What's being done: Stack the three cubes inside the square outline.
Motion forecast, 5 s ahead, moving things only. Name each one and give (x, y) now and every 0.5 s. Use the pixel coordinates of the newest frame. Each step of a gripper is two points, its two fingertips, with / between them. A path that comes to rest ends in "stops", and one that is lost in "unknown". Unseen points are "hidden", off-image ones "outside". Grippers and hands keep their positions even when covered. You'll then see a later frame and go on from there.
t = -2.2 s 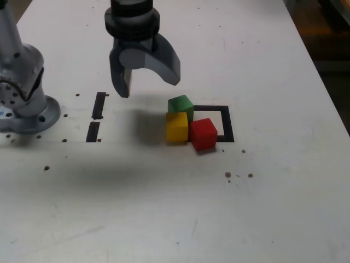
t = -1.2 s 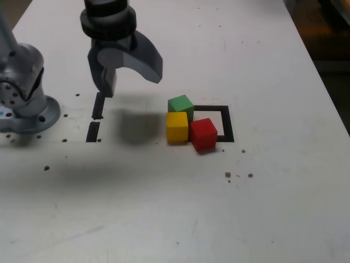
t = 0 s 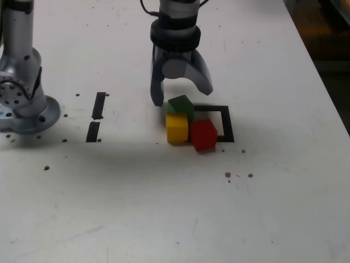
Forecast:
green cube: (181, 108) (184, 110) (184, 111) (163, 92) (150, 81) (147, 82) (144, 85) (144, 85) (144, 85) hidden hidden
gripper: (205, 105)/(161, 101) (207, 116)/(169, 111) (182, 116)/(171, 114) (165, 97)/(157, 96) (142, 77)/(134, 76) (164, 86)/(131, 84) (170, 75)/(130, 74) (161, 88)/(117, 74) (154, 120)/(121, 91) (154, 133)/(133, 95) (163, 142)/(144, 102)

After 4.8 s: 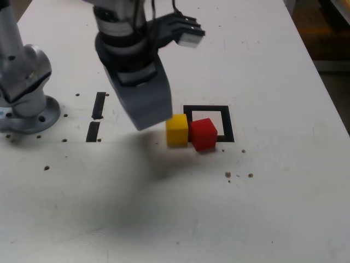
yellow cube: (177, 130) (177, 130) (177, 130) (177, 130) (177, 130) hidden hidden hidden hidden (203, 65) (208, 59)
gripper: (157, 138)/(138, 98) (176, 147)/(156, 108) (182, 148)/(160, 111) (163, 157)/(145, 119) (163, 158)/(146, 121) (170, 164)/(153, 126) (168, 157)/(157, 134) (159, 139)/(157, 135) (160, 118)/(156, 115) (197, 85)/(192, 83) (207, 75)/(203, 74)

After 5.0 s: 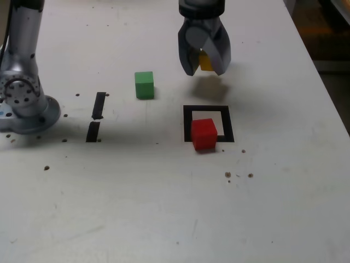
yellow cube: (208, 59) (199, 64) (202, 70) (202, 70) (202, 70) hidden hidden hidden hidden (202, 70) hidden
red cube: (204, 134) (204, 134) (204, 134) (204, 134) (204, 134) (204, 134) (204, 134) (203, 134) (198, 134) (187, 127) (199, 102)
gripper: (207, 75)/(203, 74) (213, 83)/(192, 79) (224, 86)/(185, 77) (220, 77)/(176, 68) (234, 103)/(184, 95) (233, 125)/(184, 117) (236, 136)/(190, 128) (218, 140)/(184, 134) (208, 144)/(187, 140) (188, 129)/(181, 127) (197, 106)/(190, 105)

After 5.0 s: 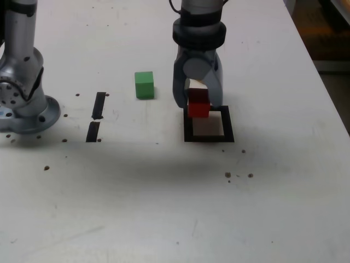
red cube: (199, 102) (204, 107) (204, 112) (204, 115) stops
gripper: (197, 106)/(190, 105) (204, 109)/(197, 109) (215, 117)/(196, 116) (227, 122)/(195, 119) (229, 107)/(186, 104) (218, 64)/(171, 63) (216, 51)/(173, 38) (218, 65)/(187, 41) (219, 84)/(190, 60) (213, 83)/(194, 70) (198, 75)/(195, 73)

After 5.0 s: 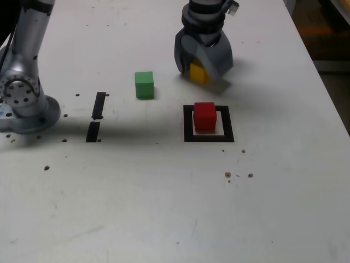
yellow cube: (202, 70) (197, 69) (196, 56) (195, 67) (195, 78) (199, 88) (204, 94) (205, 98) (207, 101) (210, 103) (210, 103)
gripper: (198, 75)/(195, 73) (194, 73)/(192, 71) (192, 60)/(190, 59) (187, 55)/(185, 54) (189, 79)/(187, 79) (197, 97)/(194, 96) (205, 104)/(200, 103) (213, 109)/(199, 107) (221, 116)/(197, 112) (233, 116)/(204, 112) (234, 112)/(198, 107)

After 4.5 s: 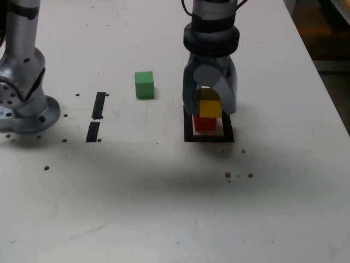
green cube: (144, 85) (144, 85) (144, 85) (144, 85) (144, 85) (143, 82) (141, 75) (138, 69) (152, 42) (175, 43) (194, 59)
gripper: (233, 116)/(204, 112) (234, 112)/(198, 107) (240, 73)/(191, 71) (189, 64)/(141, 60) (170, 74)/(125, 69) (173, 90)/(134, 84) (145, 91)/(135, 90) (136, 85)/(129, 84) (147, 52)/(140, 50) (173, 51)/(165, 49) (189, 72)/(181, 70)

